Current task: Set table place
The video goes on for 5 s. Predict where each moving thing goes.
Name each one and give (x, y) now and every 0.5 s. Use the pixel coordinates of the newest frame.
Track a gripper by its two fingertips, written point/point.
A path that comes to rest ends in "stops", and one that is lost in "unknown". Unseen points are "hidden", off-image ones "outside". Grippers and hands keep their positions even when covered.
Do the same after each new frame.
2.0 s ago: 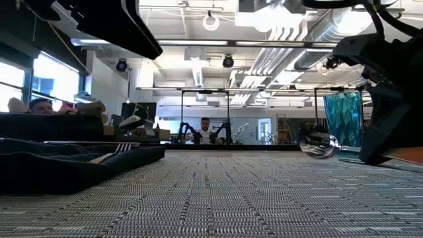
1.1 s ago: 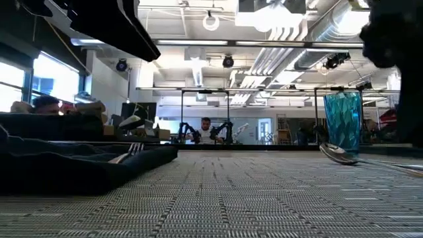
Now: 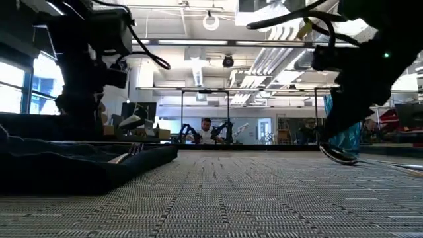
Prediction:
round plate with dark underside: (93, 144) (93, 144) (99, 141) (148, 110) (216, 100) (249, 121) (255, 133) (256, 157) stops
left gripper: (81, 138)/(94, 138) (96, 148)/(100, 139) (100, 145)/(103, 138) (139, 93)/(143, 87) (194, 72)/(202, 64) (224, 96)/(236, 86) (229, 110)/(243, 100) (228, 122)/(241, 111) (192, 112)/(203, 103) (156, 101)/(165, 95) (137, 95)/(144, 89)
right gripper: (317, 137)/(324, 140) (327, 153)/(333, 156) (337, 153)/(344, 157) (353, 126)/(359, 130) (378, 113)/(383, 117) (390, 112)/(395, 117) (391, 112)/(396, 117) (387, 112)/(392, 116) (365, 109)/(370, 111) (342, 107)/(349, 105) (328, 104)/(334, 101)

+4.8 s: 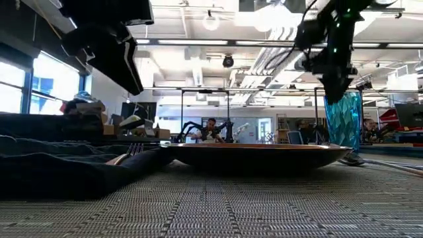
blue textured drinking glass: (344, 123) (335, 121) (327, 118) (325, 118) (325, 118) (325, 118) (331, 117) (343, 116) (350, 118) stops
left gripper: (135, 95)/(143, 90) (140, 94)/(147, 89) (144, 93)/(151, 88) (147, 92)/(153, 86) (138, 63)/(143, 59) (121, 40)/(125, 36) (111, 47)/(114, 42) (111, 45)/(114, 40) stops
right gripper: (329, 105)/(336, 102) (327, 101)/(332, 99) (324, 97)/(328, 96) (317, 88)/(321, 87) (309, 55)/(313, 56) (311, 36)/(315, 39) (324, 50)/(327, 55) (328, 48)/(330, 54) (329, 42)/(332, 48) (338, 16)/(342, 21) (364, 57)/(369, 59)

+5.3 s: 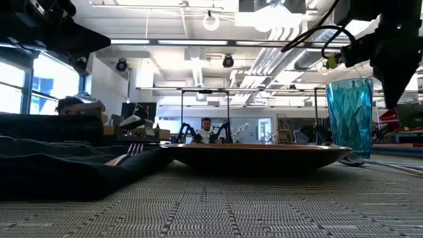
blue textured drinking glass: (350, 118) (334, 118) stops
left gripper: (108, 46)/(111, 40) (108, 49)/(110, 44) (106, 48)/(109, 42) (105, 47)/(108, 42) (104, 46)/(107, 41) (103, 44)/(106, 39) (106, 52)/(110, 48) (103, 64)/(107, 59) (99, 56)/(102, 50) stops
right gripper: (387, 108)/(392, 108) (339, 100)/(344, 102) (325, 67)/(328, 72) (323, 53)/(326, 58) (330, 63)/(333, 69) (334, 73)/(337, 79) stops

